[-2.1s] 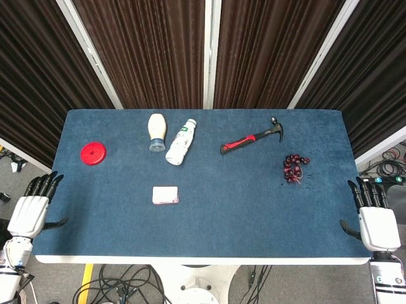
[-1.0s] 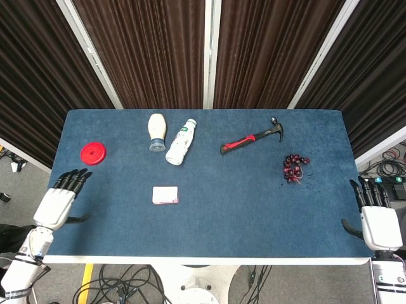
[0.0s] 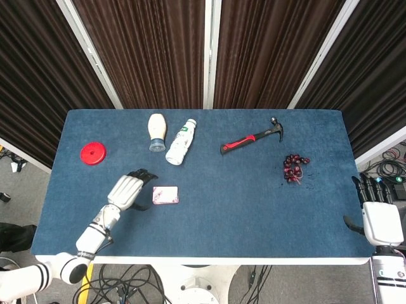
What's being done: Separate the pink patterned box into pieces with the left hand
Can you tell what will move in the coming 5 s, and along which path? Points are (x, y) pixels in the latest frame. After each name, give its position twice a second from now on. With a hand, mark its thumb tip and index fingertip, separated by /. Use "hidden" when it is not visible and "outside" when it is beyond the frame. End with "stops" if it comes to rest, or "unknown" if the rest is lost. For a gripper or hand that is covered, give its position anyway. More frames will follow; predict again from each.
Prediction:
pink patterned card stack: (165, 194) (165, 194) (165, 194) (165, 194) (165, 194) (165, 194) (165, 194) (163, 192) (152, 184) (132, 179) (125, 180)
left robot hand: (148, 207)/(158, 177) (161, 206)/(170, 182) (166, 205)/(174, 182) (166, 206)/(172, 184) (166, 206)/(172, 184) (166, 205)/(172, 184) (166, 204)/(171, 184) (164, 201)/(168, 182) (152, 193)/(154, 173) (133, 189)/(134, 169) (129, 190)/(129, 166)

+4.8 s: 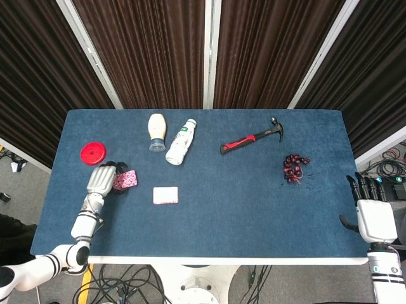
pink patterned card stack: (166, 195) (166, 195) (166, 195) (166, 195) (166, 195) (166, 195) (166, 195) (166, 195) (163, 193) (141, 199) (134, 204)
left robot hand: (127, 189)/(128, 169) (131, 191)/(132, 161) (153, 202)/(159, 172) (167, 205)/(173, 176) (166, 206)/(171, 178) (167, 206)/(173, 179) (167, 205)/(171, 181) (167, 205)/(170, 184) (164, 203)/(167, 183) (142, 209)/(144, 189) (135, 214)/(136, 192)

